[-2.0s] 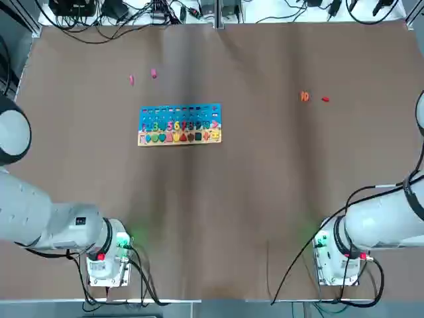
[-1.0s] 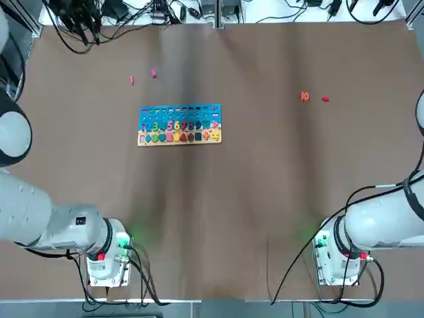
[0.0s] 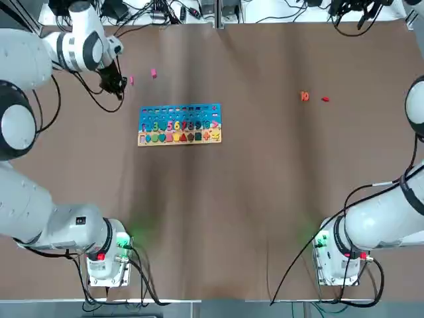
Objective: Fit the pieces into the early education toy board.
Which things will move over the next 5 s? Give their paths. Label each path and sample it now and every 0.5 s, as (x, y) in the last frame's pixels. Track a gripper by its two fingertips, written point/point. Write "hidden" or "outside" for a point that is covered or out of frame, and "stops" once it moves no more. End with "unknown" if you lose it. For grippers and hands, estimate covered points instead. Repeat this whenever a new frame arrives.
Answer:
number and shape puzzle board: (180, 125) (180, 125) (180, 125) (180, 125) (180, 125) (182, 125) (189, 124) (200, 123) (213, 121) (224, 120) (225, 120)
left gripper: (118, 97)/(122, 99) (125, 107)/(128, 109) (131, 118)/(135, 119) (135, 125)/(138, 125) (135, 125)/(139, 125) (138, 125)/(142, 125) (146, 124)/(149, 124) (157, 123)/(160, 123) (170, 122)/(174, 122) (181, 120)/(184, 120) (186, 121)/(189, 121)
right gripper: (336, 25)/(358, 28) (322, 47)/(343, 50) (308, 68)/(327, 71) (300, 85)/(317, 88) (299, 93)/(309, 95) (300, 94)/(309, 96) (300, 94)/(309, 96) (301, 96)/(310, 97) stops

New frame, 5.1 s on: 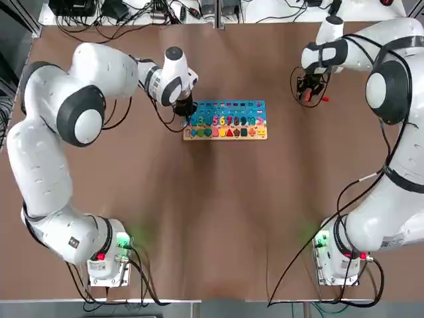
number and shape puzzle board: (225, 120) (225, 120) (230, 120) (237, 120) (243, 119) (249, 119) (252, 119) stops
left gripper: (187, 121)/(190, 121) (189, 122)/(192, 122) (193, 122)/(196, 122) (200, 122)/(203, 122) (206, 121)/(209, 121) (212, 121)/(215, 121) (214, 120)/(217, 120) (211, 114)/(215, 114) (190, 86)/(197, 85) (159, 62)/(172, 60) (140, 55)/(158, 52)

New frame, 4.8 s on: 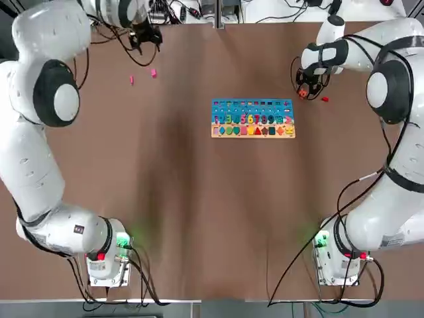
orange number 10 piece: (303, 93) (303, 93) (303, 93) (303, 93) (289, 97) (276, 101) (272, 107) (274, 114) (279, 114) stops
pink rectangle piece: (154, 74) (154, 74) (154, 74) (154, 74) (154, 74) (154, 74) (154, 74) (154, 74) (153, 73) (158, 69) (177, 82)
left gripper: (140, 54)/(158, 51) (139, 58)/(156, 54) (137, 62)/(154, 58) (136, 66)/(152, 61) (140, 71)/(155, 66) (144, 76)/(157, 71) (147, 78)/(158, 73) (149, 78)/(157, 74) (150, 76)/(156, 74) (156, 72)/(162, 70) (173, 85)/(181, 84)
right gripper: (297, 92)/(307, 97) (297, 92)/(307, 97) (297, 93)/(306, 97) (297, 93)/(305, 97) (284, 97)/(292, 101) (271, 101)/(279, 104) (268, 108)/(276, 110) (270, 115)/(278, 116) (275, 114)/(282, 116) stops

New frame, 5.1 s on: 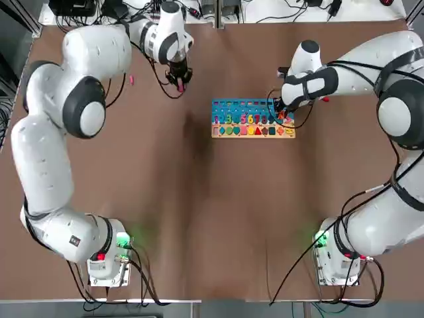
pink rectangle piece: (181, 86) (199, 111) (210, 123) (215, 126) (215, 127) (216, 129) (216, 129) stops
left gripper: (178, 89)/(185, 87) (196, 114)/(203, 113) (207, 125)/(214, 125) (212, 129)/(219, 128) (212, 130)/(219, 129) (213, 131)/(220, 130) stops
right gripper: (277, 115)/(284, 117) (276, 119)/(284, 120) (276, 119)/(284, 120) (276, 119)/(284, 121) (276, 121)/(284, 122) (276, 121)/(284, 122) (276, 121)/(285, 123) (276, 121)/(286, 122) (280, 116)/(291, 118) (297, 105)/(309, 107) (313, 97)/(325, 101)

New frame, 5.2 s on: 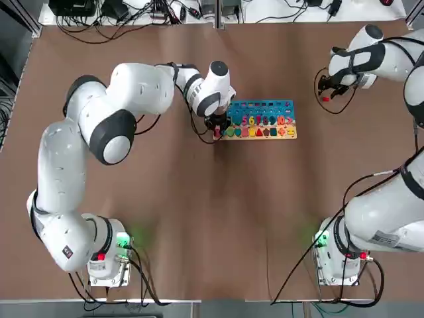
left gripper: (213, 133)/(223, 133) (212, 127)/(223, 126) (195, 99)/(208, 98) (159, 58)/(174, 55) (121, 42)/(139, 39) (104, 46)/(122, 42) (107, 58)/(123, 53) (116, 71)/(131, 67) (124, 80)/(136, 76) (126, 82)/(136, 78) (127, 84)/(136, 80)

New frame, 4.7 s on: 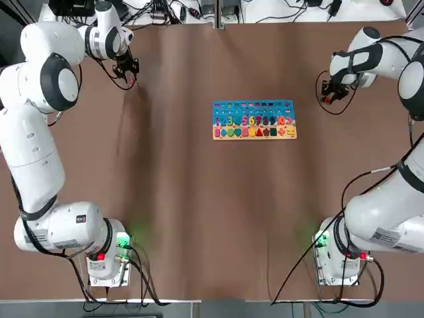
pink number 1 piece: (131, 80) (131, 80) (131, 80) (132, 79) (137, 74) (154, 74) (178, 83) (189, 93) (198, 103) (205, 107) (212, 111)
red minus sign piece: (327, 100) (327, 100) (326, 100) (326, 99) (326, 99) (326, 99) (326, 99) (325, 99) (321, 99) (313, 102) (303, 105)
left gripper: (127, 83)/(136, 79) (128, 84)/(136, 81) (129, 84)/(134, 81) (131, 82)/(135, 80) (136, 78)/(140, 76) (153, 78)/(158, 76) (176, 86)/(181, 85) (187, 96)/(192, 95) (196, 106)/(200, 105) (203, 111)/(208, 110) (210, 114)/(214, 113)
right gripper: (323, 101)/(330, 103) (323, 101)/(330, 103) (323, 100)/(330, 102) (323, 99)/(330, 101) (323, 99)/(329, 101) (323, 99)/(329, 101) (323, 99)/(329, 101) (323, 99)/(329, 101) (319, 98)/(325, 101) (310, 100)/(317, 103) (301, 104)/(307, 106)

